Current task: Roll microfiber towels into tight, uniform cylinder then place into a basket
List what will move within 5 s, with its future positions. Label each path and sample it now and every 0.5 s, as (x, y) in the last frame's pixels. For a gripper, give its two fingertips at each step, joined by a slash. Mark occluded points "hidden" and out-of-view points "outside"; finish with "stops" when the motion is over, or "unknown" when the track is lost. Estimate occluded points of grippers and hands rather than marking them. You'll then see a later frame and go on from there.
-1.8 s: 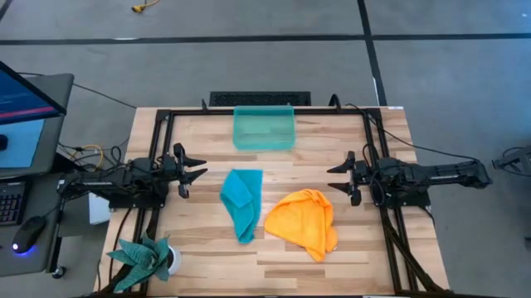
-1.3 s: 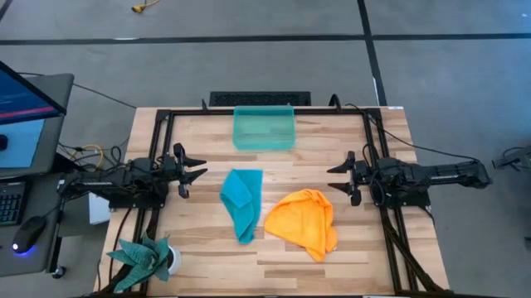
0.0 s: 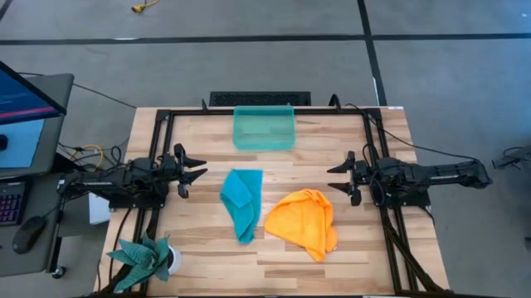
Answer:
robot's left gripper: (207, 163)/(208, 169) (207, 163)/(208, 169) (207, 164)/(208, 170) (208, 163)/(208, 174) (202, 155)/(202, 167) (217, 155)/(218, 167) (241, 173)/(242, 186) (246, 193)/(246, 205) stops

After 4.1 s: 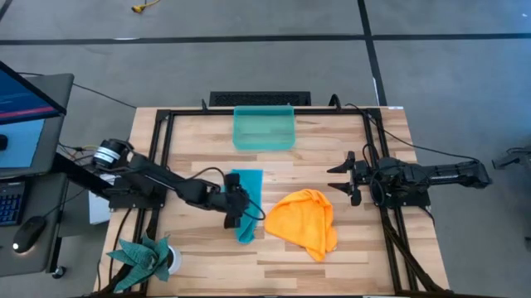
teal microfiber towel: (243, 202) (243, 202) (243, 202) (243, 202) (244, 202) (243, 202) (240, 205) (237, 207) (235, 211) (237, 218) (245, 213)
robot's left gripper: (249, 195)/(249, 206) (248, 196)/(249, 208) (247, 192)/(249, 204) (246, 192)/(248, 201) (247, 196)/(247, 196) (241, 188)/(241, 188) (232, 173)/(232, 173) (234, 173)/(234, 173) (246, 197)/(246, 197) (247, 201)/(247, 201) (257, 197)/(257, 197)
robot's right gripper: (327, 185)/(327, 172) (327, 185)/(327, 172) (327, 186)/(326, 173) (327, 186)/(326, 173) (327, 186)/(326, 173) (327, 186)/(326, 173) (327, 185)/(326, 172) (328, 178)/(327, 167) (339, 175)/(333, 163) (319, 198)/(313, 183) (289, 215)/(285, 199)

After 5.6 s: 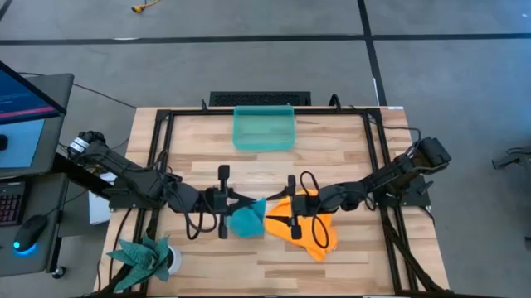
teal microfiber towel: (246, 219) (248, 218) (248, 221) (250, 219) (248, 216) (233, 197) (233, 197) (234, 208) (235, 223) (231, 224) (230, 210)
robot's left gripper: (257, 200)/(257, 200) (257, 205)/(257, 205) (258, 204)/(258, 204) (258, 203)/(258, 203) (254, 194)/(254, 194) (222, 180)/(222, 180) (207, 190)/(207, 190) (212, 210)/(212, 210) (208, 222)/(208, 222) (204, 215)/(204, 215) (205, 185)/(205, 185)
robot's right gripper: (265, 217)/(264, 199) (260, 205)/(262, 189) (258, 211)/(258, 205) (260, 215)/(260, 210) (263, 215)/(263, 214) (265, 194)/(265, 194) (267, 185)/(267, 184) (272, 201)/(272, 200) (270, 214)/(270, 214) (269, 217)/(269, 217) (269, 192)/(269, 191)

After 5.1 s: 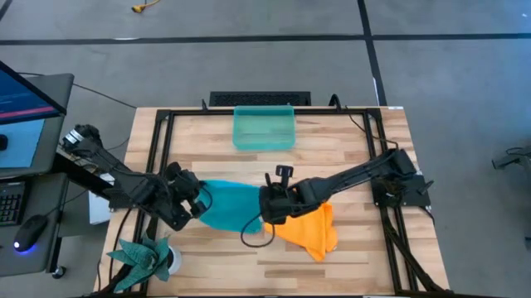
robot's left gripper: (206, 182)/(206, 182) (206, 174)/(206, 174) (208, 176)/(210, 179) (209, 184)/(211, 191) (218, 183)/(219, 190) (205, 160)/(206, 166) (215, 175)/(216, 182) (220, 180)/(220, 187) (221, 179)/(221, 185) stops
robot's right gripper: (269, 189)/(269, 189) (270, 176)/(270, 176) (270, 179)/(270, 179) stops

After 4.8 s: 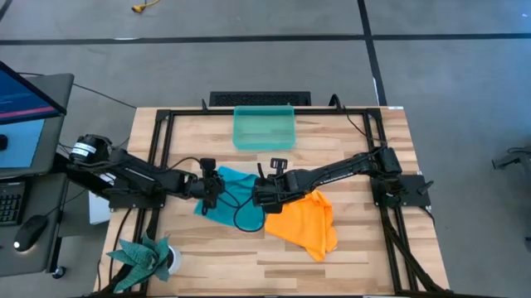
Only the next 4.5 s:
teal microfiber towel: (231, 198) (231, 198) (232, 200) (232, 201) (233, 203) (236, 192) (236, 188) (234, 193) (236, 198) (236, 199)
robot's left gripper: (224, 176)/(224, 182) (224, 176)/(224, 182) (224, 180)/(224, 180) (219, 174)/(219, 174) (207, 178)/(207, 178) (203, 162)/(203, 162) (197, 155)/(197, 155) (204, 165)/(204, 165) (201, 183)/(201, 183) (201, 182)/(201, 182)
robot's right gripper: (268, 182)/(268, 181) (268, 182)/(268, 181) (269, 182)/(269, 181) (271, 186)/(271, 186) (276, 192)/(276, 192) (275, 166)/(275, 165) (270, 161)/(270, 161) (266, 174)/(266, 173) (268, 197)/(268, 196) (271, 200)/(271, 199)

